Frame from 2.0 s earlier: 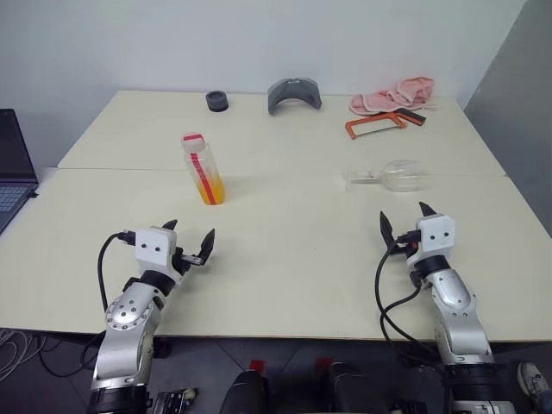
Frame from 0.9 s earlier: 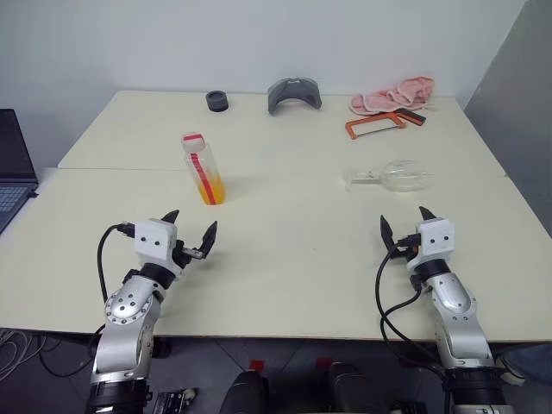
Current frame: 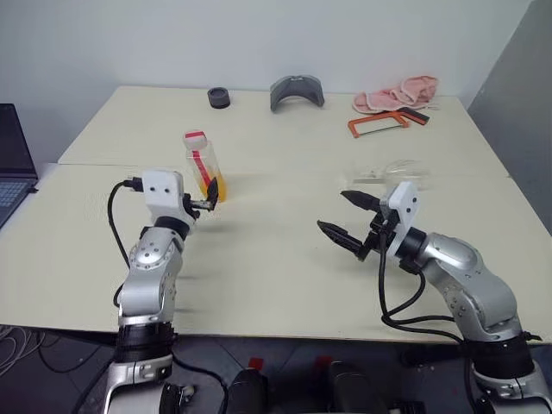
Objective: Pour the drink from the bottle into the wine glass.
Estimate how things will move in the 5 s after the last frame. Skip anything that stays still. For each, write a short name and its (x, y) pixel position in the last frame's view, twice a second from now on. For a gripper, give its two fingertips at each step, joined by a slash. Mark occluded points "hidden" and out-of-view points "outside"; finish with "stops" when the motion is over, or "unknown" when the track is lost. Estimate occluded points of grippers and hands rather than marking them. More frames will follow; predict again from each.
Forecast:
clear bottle of orange drink: (205, 169) (207, 167) (207, 167) (207, 167) (208, 167) (212, 168) (260, 185) (317, 216) (321, 221) stops
bottle cap with red stripe: (195, 139) (197, 136) (197, 136) (197, 136) (199, 136) (204, 135) (256, 154) (319, 185) (324, 190) (325, 197) (325, 194)
left gripper: (171, 174)/(216, 177) (176, 161)/(220, 163) (179, 146)/(224, 147) (180, 141)/(225, 141) (185, 142)/(224, 142) (194, 143)/(219, 145) (252, 159)/(277, 166) (335, 198)/(340, 216) (339, 202)/(344, 220) (338, 208)/(343, 226) (337, 207)/(343, 226)
right gripper: (317, 222)/(341, 192) (312, 223)/(336, 192) (304, 219)/(326, 188) (301, 218)/(323, 187) (302, 217)/(324, 186) (303, 216)/(324, 185) (317, 216)/(341, 181) (303, 199)/(329, 165) (302, 193)/(327, 166) (308, 206)/(314, 182) (312, 204)/(331, 172)

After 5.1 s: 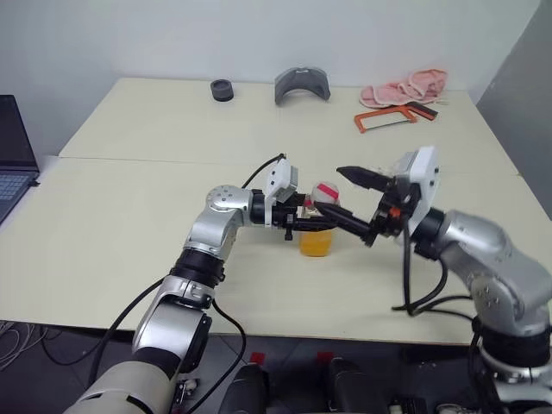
right gripper: (313, 203)/(336, 169) (313, 186)/(347, 168) (317, 181)/(337, 172) (328, 179)/(338, 174) (320, 187)/(331, 175) (312, 194)/(323, 176) (308, 204)/(314, 179) (306, 197)/(329, 172) (305, 192)/(339, 168) (303, 196)/(325, 173) (301, 200)/(312, 178)

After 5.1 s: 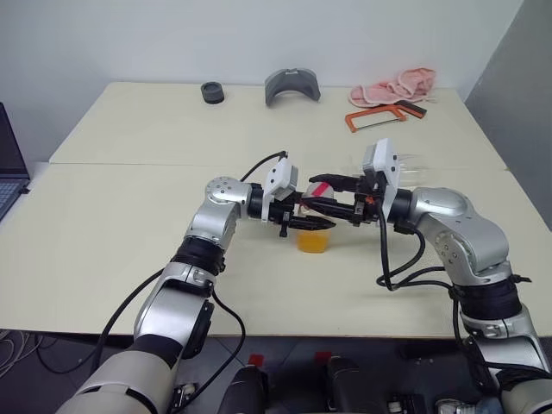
right gripper: (300, 201)/(309, 179) (296, 210)/(314, 172) (306, 203)/(332, 168) (319, 205)/(347, 174) (311, 206)/(339, 171) (304, 200)/(332, 164) (315, 200)/(344, 166) (318, 207)/(346, 174) (311, 209)/(336, 176) (306, 204)/(325, 177) (313, 197)/(327, 177)

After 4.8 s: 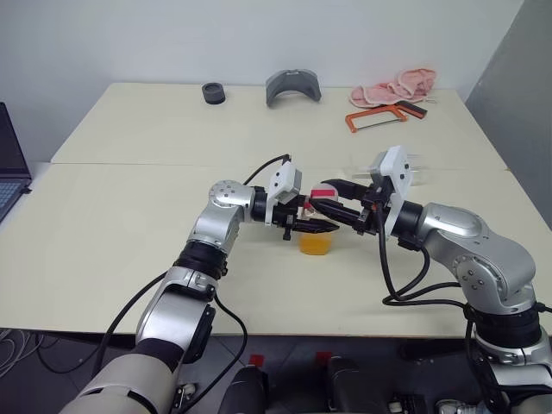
clear bottle of orange drink: (318, 223) (318, 224) (309, 219) (279, 195) (210, 163) (191, 161) (191, 162) (191, 162) (191, 162) (198, 161) (181, 165)
bottle cap with red stripe: (323, 196) (338, 187) (415, 250) (417, 254) hidden hidden hidden hidden (417, 254) hidden hidden
left gripper: (336, 209)/(340, 227) (334, 210)/(339, 228) (323, 204)/(329, 222) (285, 176)/(299, 190) (201, 144)/(225, 148) (179, 140)/(203, 143) (169, 159)/(210, 164) (176, 178)/(215, 186) (190, 204)/(221, 219) (236, 221)/(252, 249) (253, 218)/(264, 251)
right gripper: (308, 200)/(321, 182) (322, 191)/(337, 170) (399, 248)/(418, 241) (395, 245)/(425, 222) (276, 204)/(298, 173) (251, 199)/(275, 169) (252, 203)/(276, 174) (267, 214)/(292, 190) (296, 224)/(322, 211) (335, 182)/(386, 173) (354, 160)/(398, 157)

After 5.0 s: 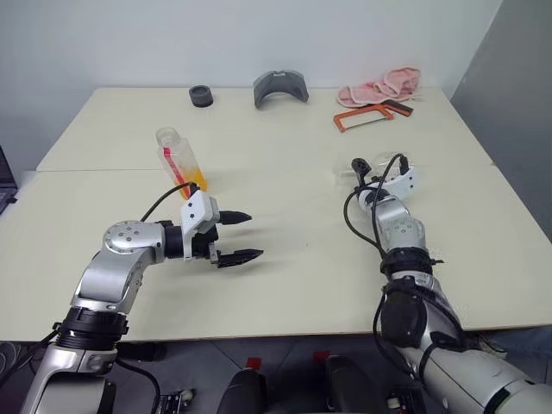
clear wine glass: (379, 169) (379, 169) (379, 169) (375, 155) (349, 161) (321, 162) (288, 158) (271, 176) (277, 173) (283, 167) (281, 168)
left gripper: (253, 218)/(264, 251) (255, 216)/(267, 250) (257, 219)/(267, 254) (257, 221)/(268, 254) (253, 215)/(266, 248) (241, 207)/(258, 238) (222, 197)/(244, 224) (216, 190)/(241, 216) stops
right gripper: (354, 160)/(398, 157) (360, 156)/(395, 156) (373, 158)/(384, 157) (357, 160)/(366, 157) (335, 176)/(343, 174) (310, 179)/(318, 177) (279, 176)/(287, 173) (270, 195)/(277, 191) (274, 192)/(284, 187) (266, 204)/(288, 182) (267, 204)/(291, 185)

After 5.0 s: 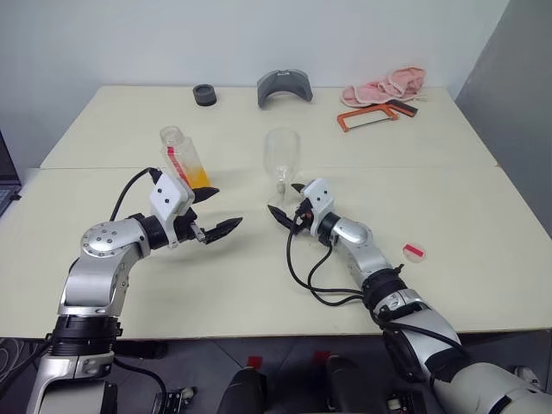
clear bottle of orange drink: (185, 163) (185, 163) (185, 163) (187, 163) (192, 162) (194, 162) (194, 162) (193, 162) (210, 149) (226, 127) (240, 113)
left gripper: (220, 190)/(243, 217) (220, 190)/(243, 217) (217, 195)/(242, 222) (198, 203)/(227, 223) (171, 191)/(205, 204) (167, 177)/(202, 190) (171, 160)/(205, 173) (179, 150)/(208, 159) (197, 139)/(222, 148) (232, 110)/(242, 133) (251, 98)/(250, 126)
right gripper: (267, 204)/(291, 185) (268, 205)/(292, 187) (278, 206)/(302, 189) (293, 223)/(317, 201) (288, 246)/(307, 213) (284, 254)/(301, 216) (281, 235)/(302, 199) (278, 233)/(298, 197) (279, 223)/(303, 188) (286, 197)/(315, 168) (290, 189)/(320, 163)

